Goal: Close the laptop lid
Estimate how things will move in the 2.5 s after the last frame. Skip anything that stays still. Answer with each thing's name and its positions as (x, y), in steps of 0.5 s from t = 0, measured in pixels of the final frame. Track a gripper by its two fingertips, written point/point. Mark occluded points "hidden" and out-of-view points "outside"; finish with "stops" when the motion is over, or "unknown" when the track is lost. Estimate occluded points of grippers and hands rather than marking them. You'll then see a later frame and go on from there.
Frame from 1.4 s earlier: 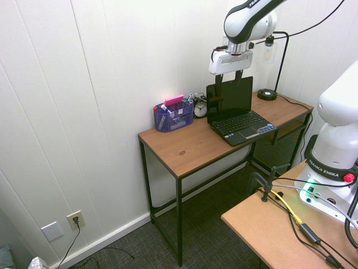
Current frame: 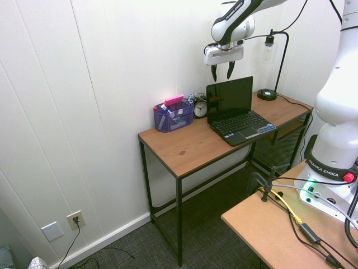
black laptop: (237, 112) (237, 112) (238, 112) (239, 113) (241, 116) (243, 125)
robot gripper: (215, 82)/(228, 79) (220, 86)/(229, 84) (225, 91)/(229, 90) (230, 95)/(232, 95) (235, 104)/(237, 103) (241, 117)/(242, 116)

